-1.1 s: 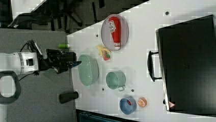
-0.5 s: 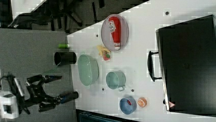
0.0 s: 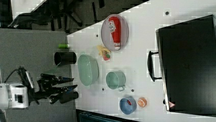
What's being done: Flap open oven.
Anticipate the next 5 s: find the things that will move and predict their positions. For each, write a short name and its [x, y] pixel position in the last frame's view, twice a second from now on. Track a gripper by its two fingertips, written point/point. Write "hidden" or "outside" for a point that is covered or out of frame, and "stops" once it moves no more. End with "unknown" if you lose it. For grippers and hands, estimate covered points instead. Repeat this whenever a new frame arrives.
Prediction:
oven door with black handle: [160, 66] [160, 66] [160, 66] [160, 66] [160, 66] [160, 66] [158, 66] [157, 66] [155, 65] [154, 65] [153, 64]
black robot gripper: [77, 86]/[74, 79] [95, 84]/[92, 79] [112, 83]/[110, 80] [129, 79]/[126, 77] [144, 75]/[142, 73] [156, 71]/[154, 70] [154, 69]/[153, 68] [152, 68]/[151, 67] [150, 68]/[149, 67] [149, 69]/[148, 68] [147, 69]/[146, 68]

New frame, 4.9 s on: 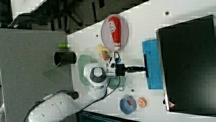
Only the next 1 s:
black robot gripper: [147, 69]/[146, 68] [145, 66]/[144, 65] [107, 58]/[106, 56]

